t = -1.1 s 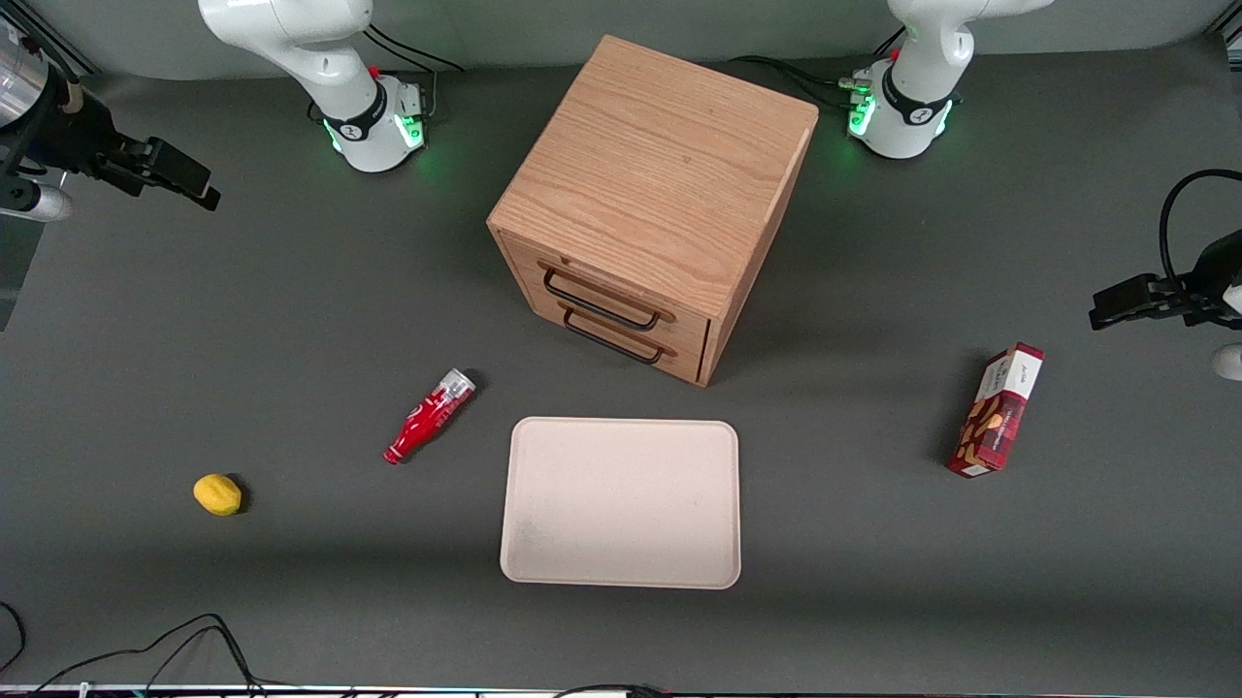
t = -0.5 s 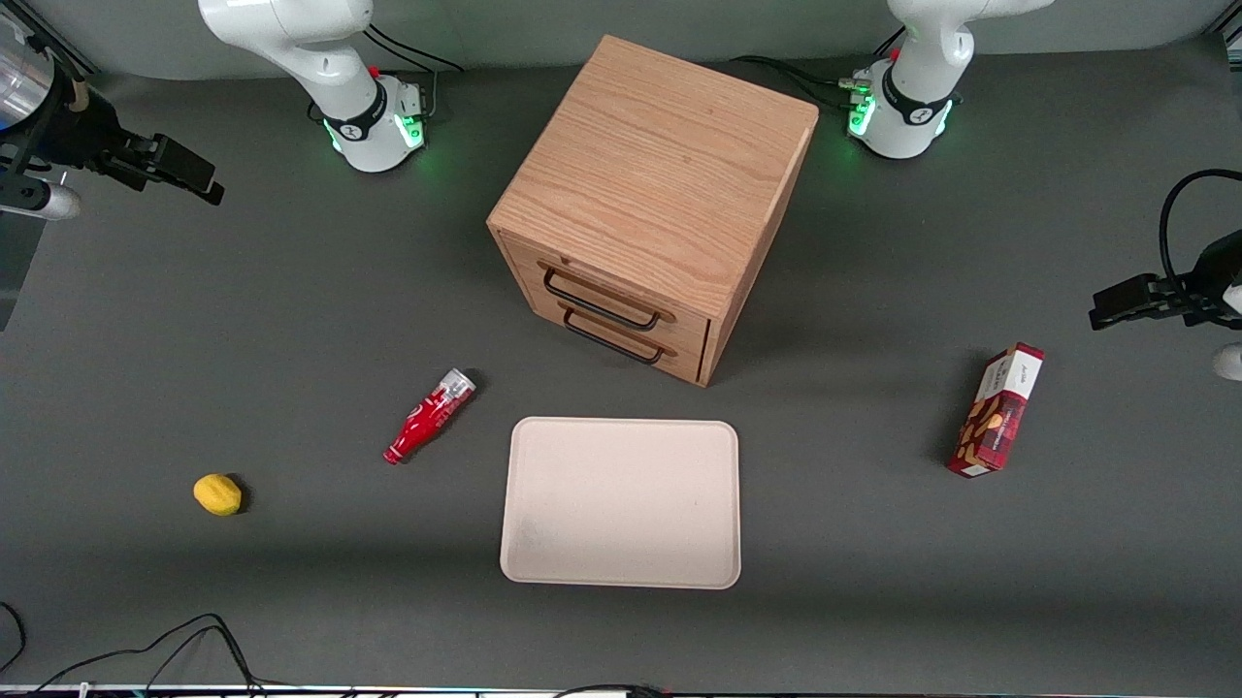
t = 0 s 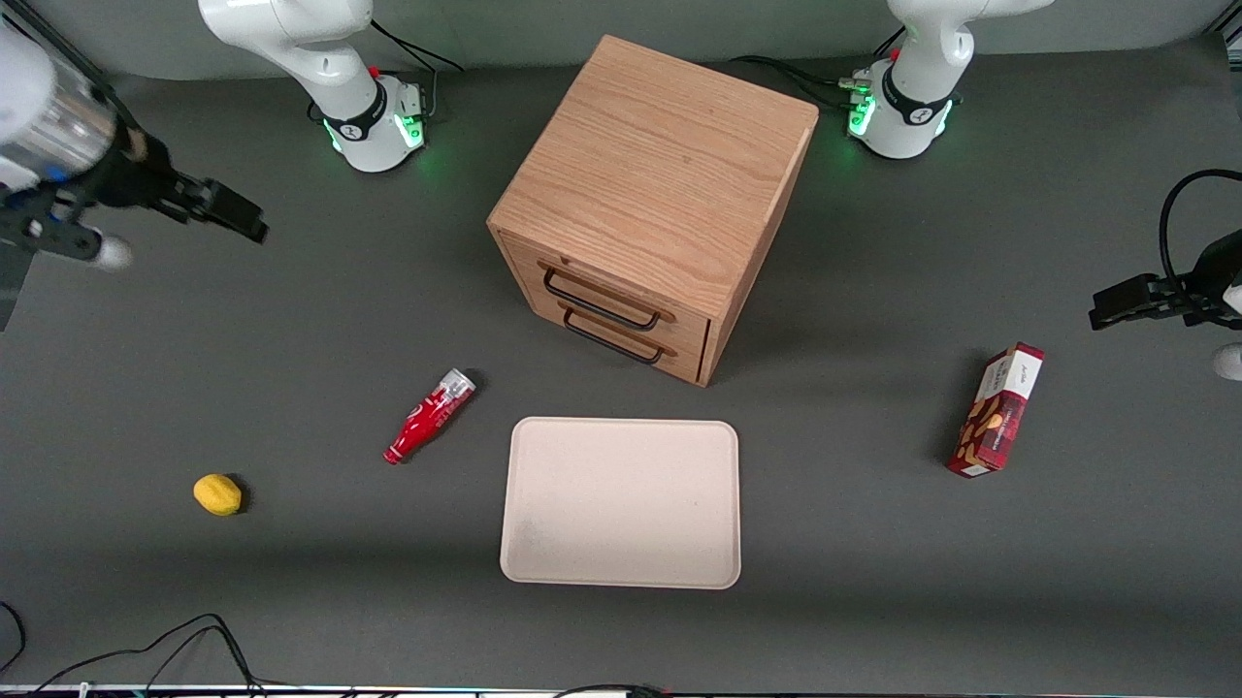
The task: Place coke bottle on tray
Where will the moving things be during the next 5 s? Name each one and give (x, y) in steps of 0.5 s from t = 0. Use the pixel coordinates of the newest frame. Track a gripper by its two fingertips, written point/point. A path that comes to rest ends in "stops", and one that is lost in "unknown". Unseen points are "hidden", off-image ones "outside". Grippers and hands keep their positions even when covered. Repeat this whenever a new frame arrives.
red coke bottle: (431, 415) (431, 415) (431, 415) (428, 416) (418, 419) (409, 422) (389, 415) (422, 427) (523, 474) (539, 493) (551, 499)
gripper: (192, 217)/(261, 235) (335, 339)/(386, 373) (396, 389)/(434, 426) (419, 393)/(452, 427) (429, 401)/(452, 423) (425, 409)/(446, 428) (348, 404)/(379, 418) (425, 406)/(462, 409) (523, 464)/(551, 467) (531, 482)/(558, 486) (520, 486)/(566, 493)

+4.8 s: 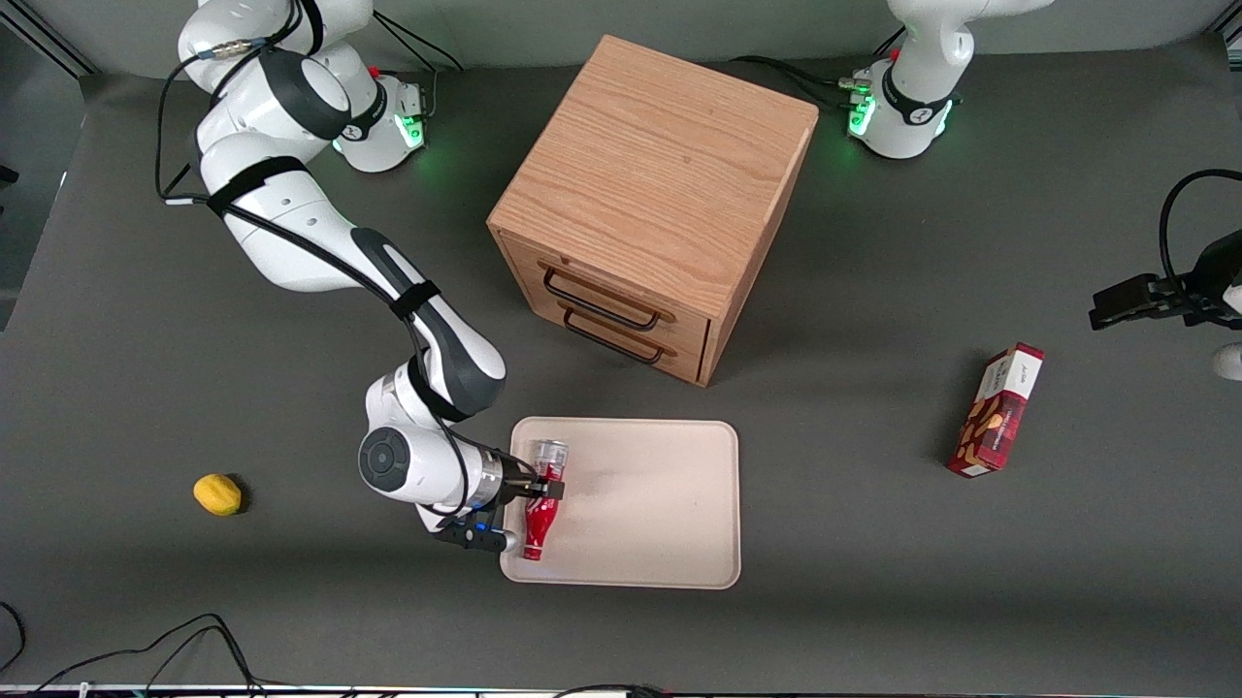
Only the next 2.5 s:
gripper: (525, 486)/(560, 492) (520, 488)/(566, 495) (509, 498)/(558, 505) (387, 440)/(451, 448) (161, 287)/(234, 308) (166, 235)/(234, 256)

